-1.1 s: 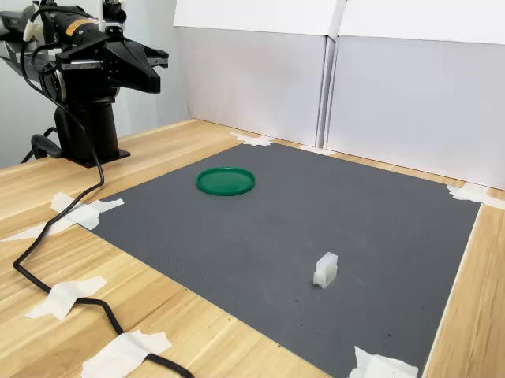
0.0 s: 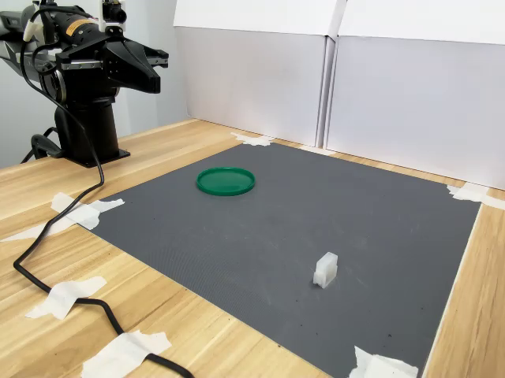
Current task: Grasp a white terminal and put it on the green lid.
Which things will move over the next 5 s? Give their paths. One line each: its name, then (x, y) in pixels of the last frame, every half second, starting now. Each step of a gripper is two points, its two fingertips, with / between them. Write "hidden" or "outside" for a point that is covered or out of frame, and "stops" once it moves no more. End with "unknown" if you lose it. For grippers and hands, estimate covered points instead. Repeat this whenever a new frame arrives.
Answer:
black robot gripper: (157, 85)/(166, 60) (167, 80)/(175, 63) (176, 75)/(184, 67) (196, 79)/(208, 76) (259, 142)/(288, 125) (314, 212)/(340, 179) (326, 238)/(346, 202) (319, 255)/(338, 217) (319, 257)/(338, 219) (307, 261)/(331, 224) (300, 271)/(329, 231)

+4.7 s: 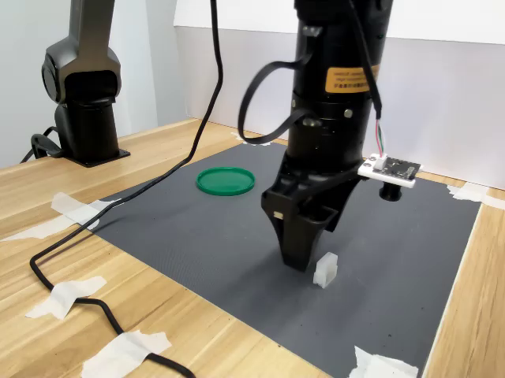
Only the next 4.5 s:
white terminal: (326, 270) (326, 270) (326, 270) (324, 262) (302, 197) (248, 126) (214, 150) (221, 173) stops
black robot gripper: (295, 266)/(324, 228) (304, 274)/(332, 233) (308, 285)/(330, 252) (310, 281)/(328, 257) (291, 212)/(306, 194) (239, 138)/(252, 126) (207, 160)/(219, 150) (215, 182)/(226, 172) (212, 156)/(226, 145) outside

